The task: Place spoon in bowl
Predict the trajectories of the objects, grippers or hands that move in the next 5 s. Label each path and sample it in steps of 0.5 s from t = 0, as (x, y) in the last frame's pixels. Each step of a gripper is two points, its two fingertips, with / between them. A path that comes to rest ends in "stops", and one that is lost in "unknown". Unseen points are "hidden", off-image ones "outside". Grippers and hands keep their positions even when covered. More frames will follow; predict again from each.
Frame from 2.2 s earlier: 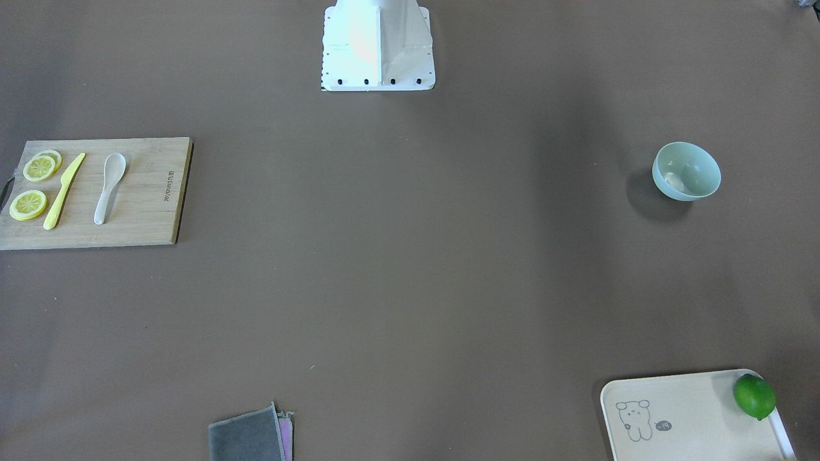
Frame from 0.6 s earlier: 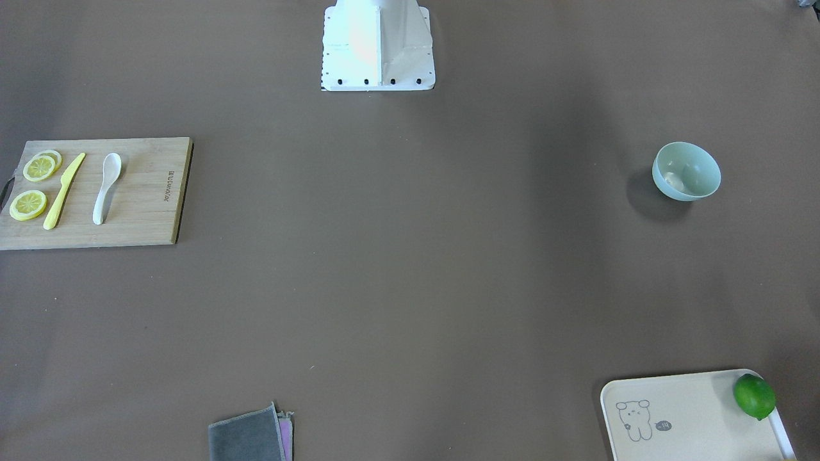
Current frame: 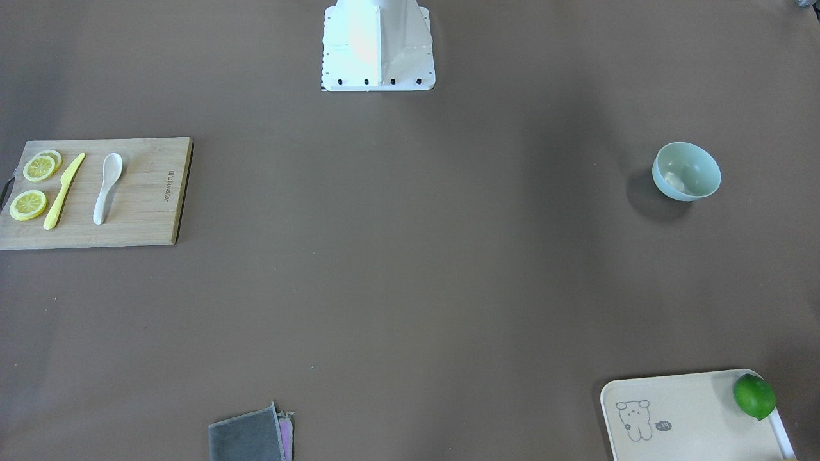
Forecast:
pale green bowl: (687, 172) (687, 172) (687, 172) (687, 172) (687, 172) (687, 172) (686, 172) (685, 172) (683, 172) (644, 173) (556, 176)
robot's left gripper: outside outside outside/(819, 139) outside/(778, 148) (784, 163)/(741, 157) (763, 173)/(725, 166) (749, 178)/(714, 170) (736, 177)/(706, 170) (723, 177)/(707, 173) (703, 182)/(701, 181) (605, 175)/(603, 175)

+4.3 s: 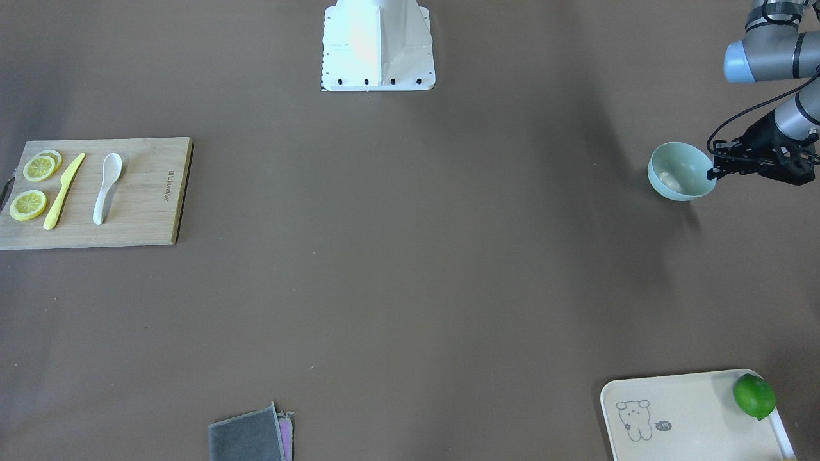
pale green bowl: (682, 172) (594, 175) (506, 178) (435, 184) (401, 190) (397, 190) (392, 191) (393, 196) stops
white spoon: (109, 186) (109, 186) (109, 186) (109, 186) (109, 186) (109, 186) (109, 186) (112, 186) (153, 188) (254, 192) (362, 195)
robot's left gripper: (712, 177)/(711, 177) (661, 179)/(659, 179) (537, 179)/(536, 178) (457, 183)/(455, 183) (433, 189)/(431, 189) (429, 190)/(427, 190) (428, 189)/(426, 189) (438, 186)/(421, 186) (543, 172)/(496, 169) (665, 184)/(614, 176) (737, 192)/(685, 180)
robot's right gripper: outside outside outside (61, 185)/(14, 188) (116, 186)/(70, 188) (123, 192)/(87, 194) (117, 196)/(95, 197) (112, 197)/(104, 198) (149, 199)/(141, 200) (272, 197)/(264, 198) (365, 206)/(357, 205)

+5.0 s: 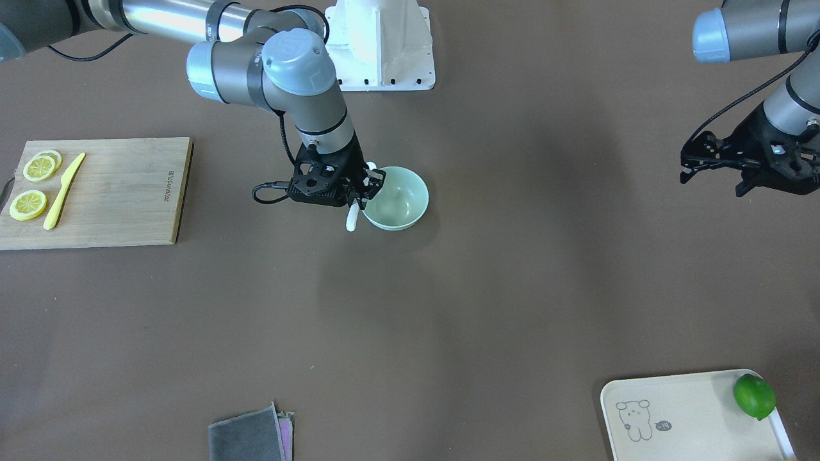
white spoon: (361, 195) (372, 202) (383, 210) stops
robot's left gripper: (736, 192)/(684, 180) (742, 194)/(690, 181) (742, 195)/(690, 183) (765, 195)/(711, 185) outside/(789, 170) outside outside outside outside stops
robot's right gripper: (363, 206)/(355, 205) (382, 212)/(374, 211) (389, 216)/(371, 213) (335, 203)/(287, 198) (118, 188)/(61, 191) outside outside outside outside stops

